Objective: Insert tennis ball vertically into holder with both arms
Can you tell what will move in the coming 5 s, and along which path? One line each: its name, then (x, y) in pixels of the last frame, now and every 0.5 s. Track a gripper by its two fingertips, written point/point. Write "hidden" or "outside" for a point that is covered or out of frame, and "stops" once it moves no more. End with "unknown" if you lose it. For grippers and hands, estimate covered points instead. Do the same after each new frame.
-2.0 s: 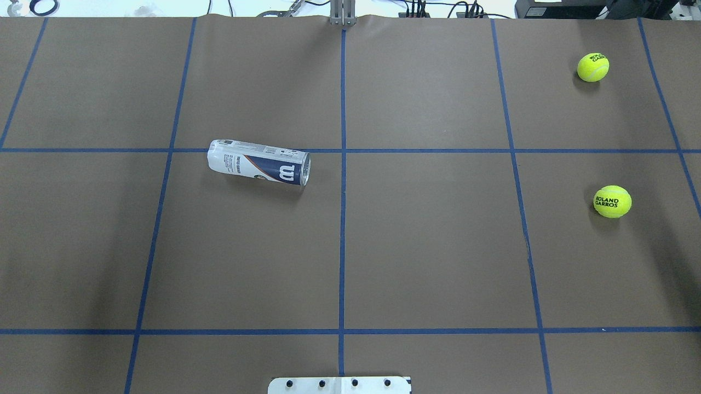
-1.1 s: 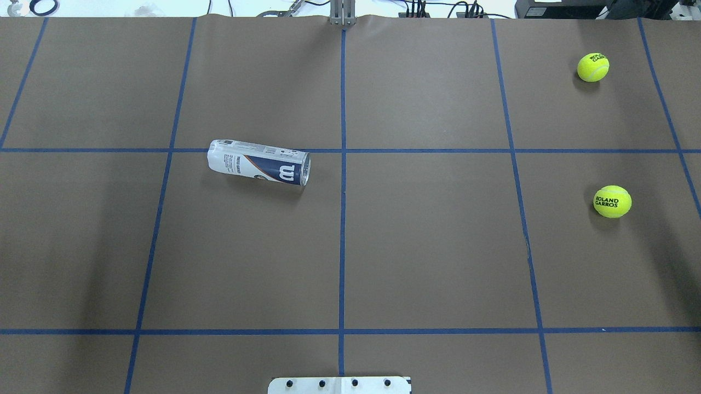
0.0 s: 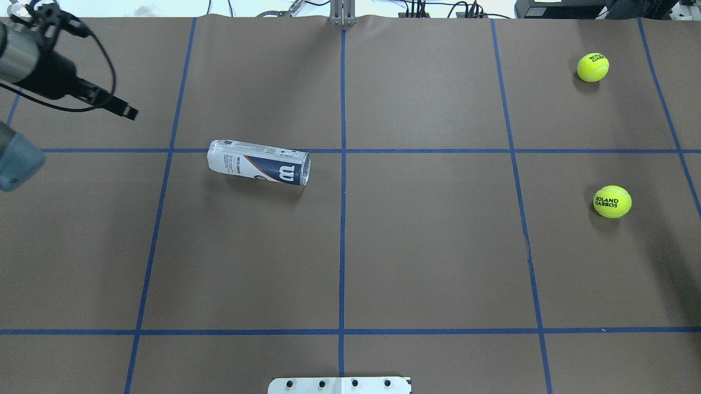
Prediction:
white and blue tennis ball can: (259, 163) (259, 163) (259, 163) (259, 163) (259, 163) (259, 163) (259, 163) (259, 163) (260, 161) (275, 151) (311, 142)
robot's left gripper: (110, 105)/(140, 120) (226, 103)/(253, 126) (284, 124)/(303, 160) (301, 147)/(304, 187) (306, 152)/(302, 191) (306, 150)/(300, 188) (306, 156)/(301, 194) (308, 157)/(303, 193) (307, 155)/(302, 187) (320, 135)/(319, 168) (347, 101)/(360, 134)

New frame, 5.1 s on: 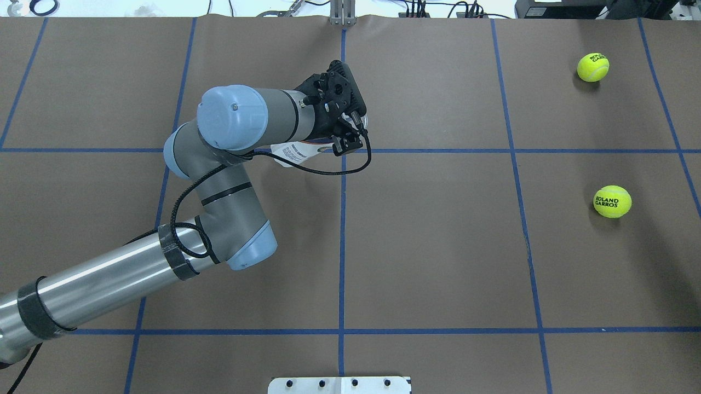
white and blue tennis ball can: (317, 140) (338, 138) (359, 136) (362, 137) (360, 139) (361, 141) (361, 142) (360, 145) (356, 151) (352, 157) (352, 161)
yellow Roland Garros tennis ball: (612, 201) (612, 201) (612, 201) (612, 201) (612, 201) (612, 201) (612, 201) (606, 197) (580, 179) (554, 161) (506, 145)
robot's left gripper: (349, 96)/(365, 129) (355, 85)/(379, 115) (367, 95)/(396, 123) (354, 99)/(385, 124) (354, 104)/(385, 128) (354, 106)/(385, 131) (354, 106)/(384, 131) (352, 108)/(383, 133) (345, 117)/(374, 142) (341, 124)/(371, 148) (341, 128)/(370, 152)
robot's right gripper: outside (693, 150)/outside (646, 168)/(686, 164) (637, 191)/(677, 184) (623, 198)/(658, 187) (597, 201)/(631, 190) (597, 207)/(631, 195) (598, 208)/(622, 200) (589, 203)/(614, 195) (538, 169)/(565, 165) (489, 133)/(522, 132)

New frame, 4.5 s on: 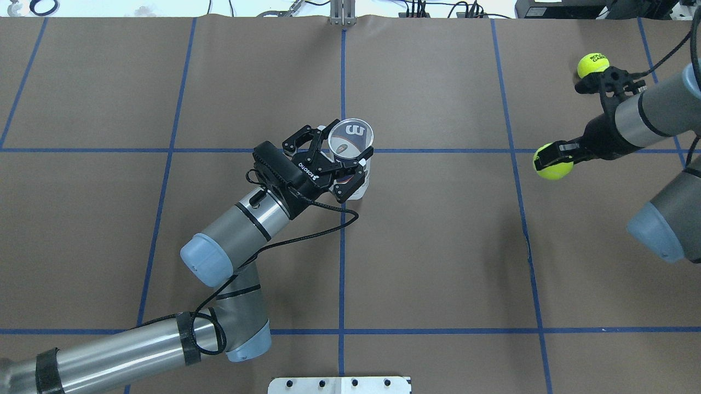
yellow Roland Garros tennis ball: (553, 161) (505, 145) (456, 129) (414, 125) (384, 128) (370, 136) (362, 142) (354, 148) stops
robot's left gripper: (341, 124)/(371, 148) (341, 128)/(370, 152) (342, 132)/(372, 156) (343, 133)/(374, 159) stops
robot's right gripper: (537, 167)/(564, 163) (487, 133)/(520, 132) (434, 125)/(470, 129) (393, 124)/(430, 130) (358, 126)/(395, 132) (349, 137)/(386, 143) (338, 139)/(374, 144) (333, 139)/(376, 146) (330, 138)/(381, 145) (333, 136)/(385, 144) (410, 106)/(458, 113)

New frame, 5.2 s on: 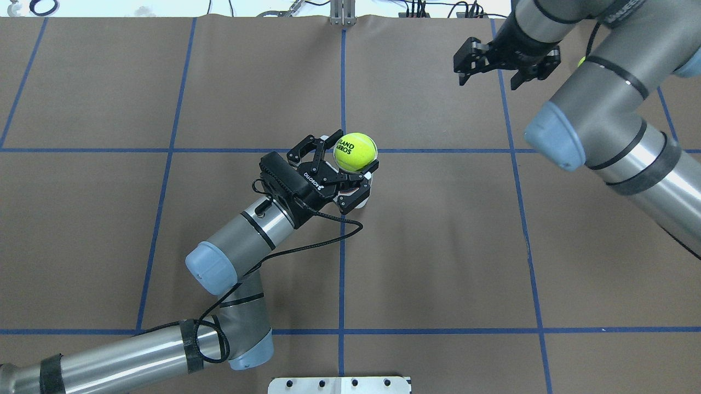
yellow Wilson tennis ball: (593, 67) (593, 67) (593, 67) (593, 67) (592, 67) (590, 66) (585, 63) (550, 48) (501, 58) (451, 83) (419, 100)
robot's right gripper: (462, 83)/(510, 86) (544, 45)/(586, 47) (569, 48)/(608, 49) (570, 60)/(609, 59) (573, 68)/(611, 66) (573, 70)/(609, 68) (568, 65)/(595, 63) (534, 47)/(563, 51) (482, 56)/(514, 65) (416, 86)/(451, 98) (370, 114)/(406, 127)

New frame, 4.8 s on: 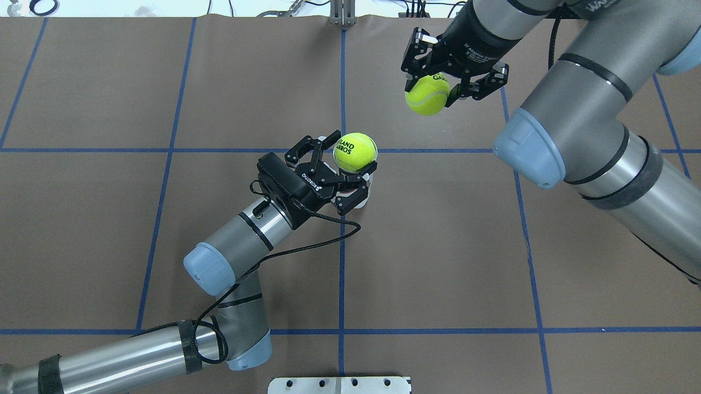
yellow Roland Garros tennis ball: (355, 152) (353, 161) (352, 169) (351, 178) (350, 178) (350, 178) hidden hidden hidden hidden hidden
yellow Wilson tennis ball: (427, 94) (406, 109) (386, 123) (365, 137) (361, 140) (356, 140) (352, 163) (350, 170) stops
robot's left gripper: (341, 135)/(374, 163) (341, 135)/(374, 163) (341, 135)/(374, 163) (341, 134)/(375, 163) (341, 134)/(375, 163) (340, 134)/(375, 163) (340, 135)/(374, 164) (340, 130)/(375, 159) (308, 127)/(343, 158) (202, 118)/(238, 146) (105, 81)/(146, 101)
robot's right gripper: (387, 104)/(422, 117) (354, 123)/(390, 135) (343, 133)/(379, 144) (343, 136)/(379, 146) (342, 137)/(378, 147) (337, 137)/(372, 147) (331, 134)/(379, 148) (330, 133)/(380, 147) (377, 115)/(427, 130) (482, 92)/(531, 102) (580, 99)/(628, 98)

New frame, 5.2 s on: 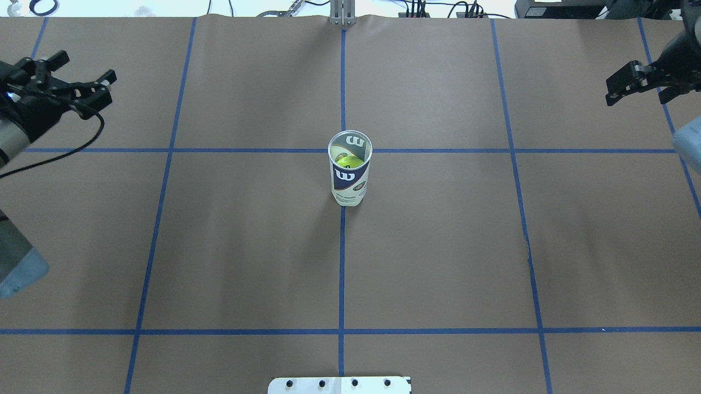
robot's left gripper: (68, 57)/(113, 75) outside/(34, 40) outside outside outside outside outside outside outside outside outside
robot's right gripper: (607, 102)/(656, 100) (635, 106)/(684, 103) (654, 110)/outside (680, 116)/outside (687, 125)/outside (700, 131)/outside outside outside outside outside outside

